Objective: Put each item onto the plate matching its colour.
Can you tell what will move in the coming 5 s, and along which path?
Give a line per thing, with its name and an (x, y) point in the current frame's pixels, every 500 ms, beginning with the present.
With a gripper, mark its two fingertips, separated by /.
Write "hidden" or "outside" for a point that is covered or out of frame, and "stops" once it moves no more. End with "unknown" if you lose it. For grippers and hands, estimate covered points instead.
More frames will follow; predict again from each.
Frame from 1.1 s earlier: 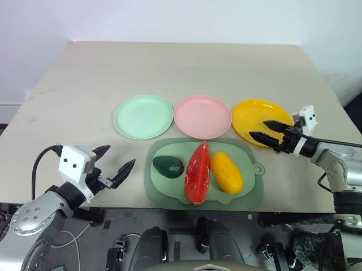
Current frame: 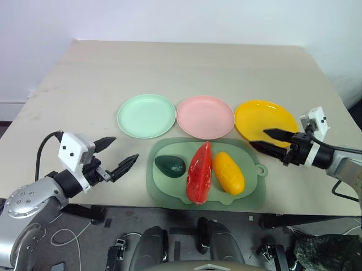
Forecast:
yellow mango: (228, 173) (229, 173) (230, 173) (238, 158) (269, 111) (270, 113) (271, 115) stops
left gripper: (117, 137)/(139, 154) (124, 132)/(145, 148) (129, 129)/(150, 145) (127, 129)/(150, 144) (127, 124)/(150, 140) (127, 124)/(150, 140) (127, 124)/(149, 140) (126, 126)/(149, 141) (126, 126)/(149, 141) (126, 125)/(149, 140) (129, 129)/(151, 145)
right gripper: (263, 130)/(249, 142) (244, 144)/(229, 158) (232, 156)/(216, 172) (244, 149)/(228, 166) (265, 108)/(252, 122) (240, 122)/(227, 136) (216, 137)/(201, 150) (213, 144)/(197, 159) (212, 142)/(197, 157) (215, 128)/(200, 145) (211, 129)/(207, 151)

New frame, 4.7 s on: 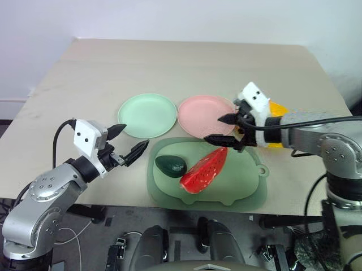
red watermelon slice: (204, 171) (204, 171) (203, 172) (208, 166) (210, 153) (199, 119) (200, 116) (200, 115) (202, 116) stops
dark green avocado: (171, 166) (171, 166) (171, 166) (169, 164) (167, 163) (165, 164) (165, 164) (165, 164) (167, 163) (168, 164) (159, 145)
left gripper: (127, 124)/(149, 139) (131, 132)/(151, 149) (135, 139)/(153, 158) (133, 140)/(152, 160) (131, 139)/(149, 159) (126, 137)/(145, 156) (140, 145)/(154, 169) (150, 147)/(157, 173) (162, 151)/(166, 176) (168, 153)/(172, 175) (156, 134)/(165, 152)
right gripper: (217, 119)/(204, 138) (207, 136)/(209, 159) (197, 152)/(214, 179) (204, 154)/(215, 172) (209, 144)/(215, 155) (201, 109)/(202, 120) (214, 82)/(210, 104) (208, 137)/(206, 162) (208, 150)/(203, 172) stops

